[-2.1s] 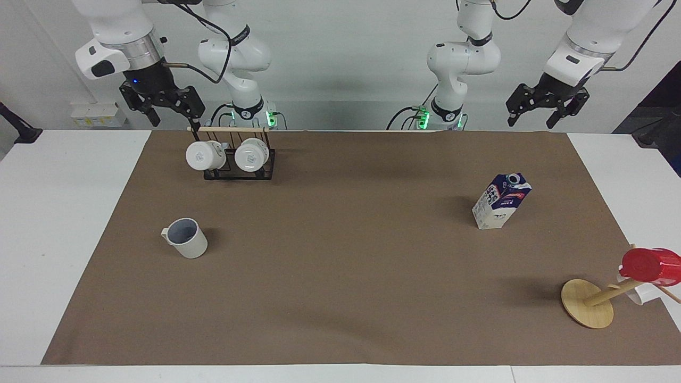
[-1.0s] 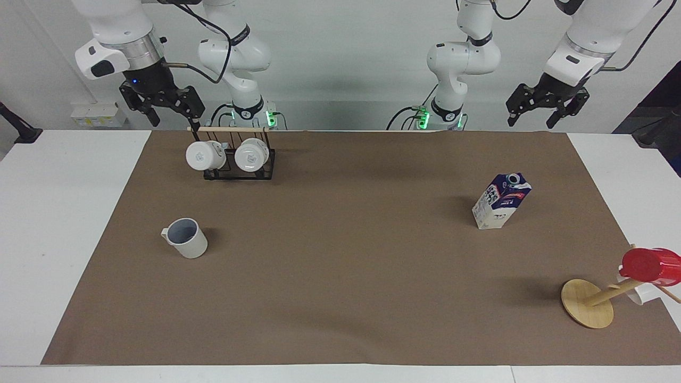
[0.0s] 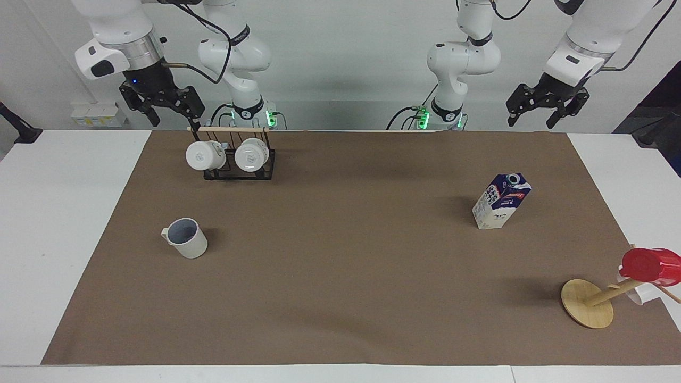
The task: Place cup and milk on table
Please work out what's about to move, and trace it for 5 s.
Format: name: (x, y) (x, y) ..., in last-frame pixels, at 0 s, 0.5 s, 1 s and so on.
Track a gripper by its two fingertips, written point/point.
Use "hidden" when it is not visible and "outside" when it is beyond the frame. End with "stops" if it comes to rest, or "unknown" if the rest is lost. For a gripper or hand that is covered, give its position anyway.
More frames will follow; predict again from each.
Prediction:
robot's right gripper: (157, 124)/(195, 128) (157, 124)/(195, 128) (157, 124)/(195, 128) (157, 124)/(195, 128) (157, 124)/(195, 128) (157, 124)/(195, 128) (157, 124)/(195, 128) (156, 126)/(194, 131) (154, 128)/(192, 133) (151, 141)/(189, 146) (155, 183)/(191, 187)

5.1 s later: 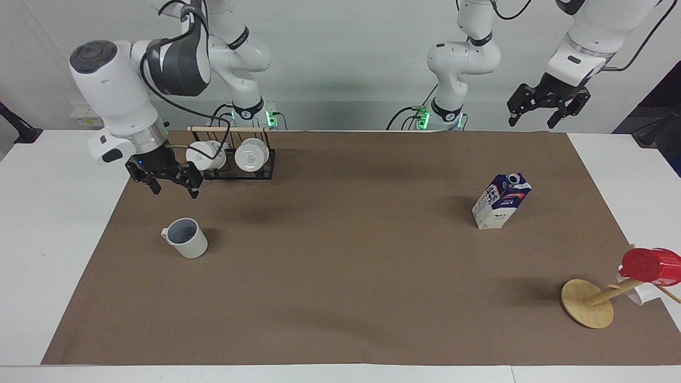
white mug with dark interior: (186, 237) (186, 237) (186, 237) (185, 235) (205, 223) (270, 199) (341, 196) (354, 199) (344, 204) stops
robot's left gripper: (514, 124)/(550, 125) (514, 124)/(550, 125) (515, 124)/(551, 125) (515, 127)/(551, 128) (508, 146)/(542, 146) (508, 164)/(540, 165) (500, 178)/(531, 179) (500, 181)/(531, 181) (502, 186)/(528, 187) (505, 189)/(522, 190) (507, 190)/(522, 189)
robot's right gripper: (159, 192)/(194, 195) (171, 220)/(203, 223) (185, 235)/(214, 236) (197, 238)/(203, 238) (201, 224)/(203, 224) (282, 198)/(284, 198) (357, 197)/(358, 197) (370, 198)/(371, 198) (356, 205)/(357, 205) (350, 203)/(363, 204) (310, 183)/(344, 186)

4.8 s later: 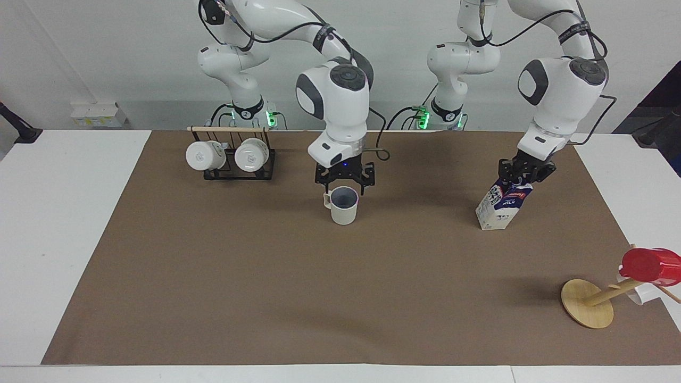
blue and white milk carton: (503, 202) (472, 201) (415, 189) (394, 195) (388, 198) stops
robot's left gripper: (506, 190)/(521, 190) (479, 186)/(495, 185) (412, 173)/(427, 173) (387, 184)/(402, 183) (383, 187)/(400, 186) (384, 172)/(416, 169) (440, 160)/(475, 159) (499, 150)/(535, 149) (501, 145)/(537, 145) (503, 144)/(539, 143) (512, 143)/(548, 143)
robot's right gripper: (329, 193)/(360, 194) (252, 168)/(288, 174) (172, 155)/(210, 161) (159, 127)/(197, 132) (160, 127)/(198, 132) stops

